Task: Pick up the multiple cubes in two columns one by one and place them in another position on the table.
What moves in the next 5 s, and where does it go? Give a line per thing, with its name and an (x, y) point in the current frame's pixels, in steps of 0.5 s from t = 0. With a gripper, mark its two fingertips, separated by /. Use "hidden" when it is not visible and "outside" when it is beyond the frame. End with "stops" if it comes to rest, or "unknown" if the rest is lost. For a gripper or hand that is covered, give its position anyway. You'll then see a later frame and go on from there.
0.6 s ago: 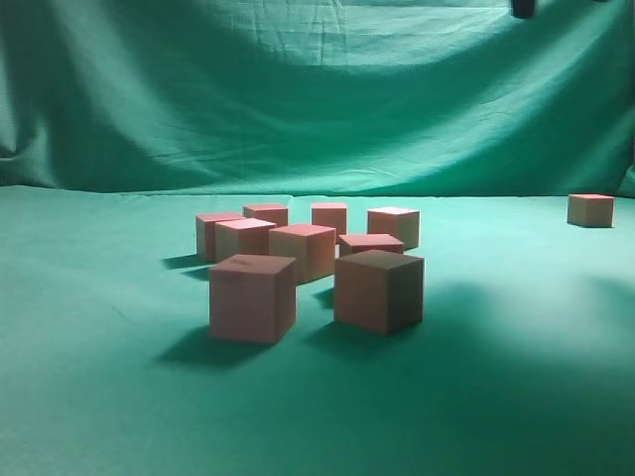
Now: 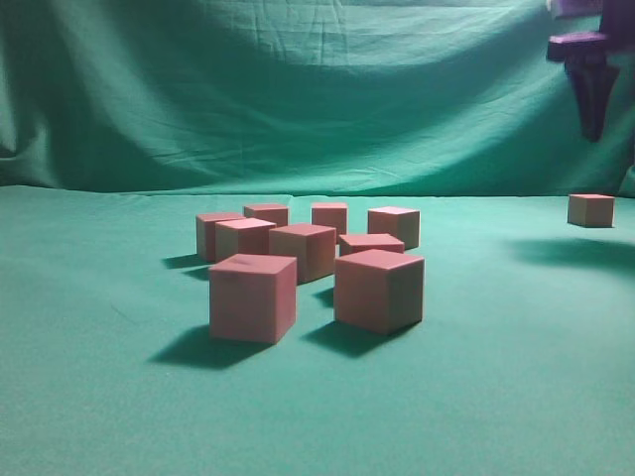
pink cube: (590, 210) (589, 197) (587, 183) (555, 137) (483, 51) (371, 53) (207, 170) (121, 243) (135, 262) (150, 280) (155, 287)
black robot gripper: (593, 140)/(633, 137) (585, 155)/(626, 152) (576, 171)/(616, 168) (571, 179)/(611, 177) outside outside outside (80, 253)/(179, 242) (67, 272)/(201, 250) (53, 292)/(223, 258) outside

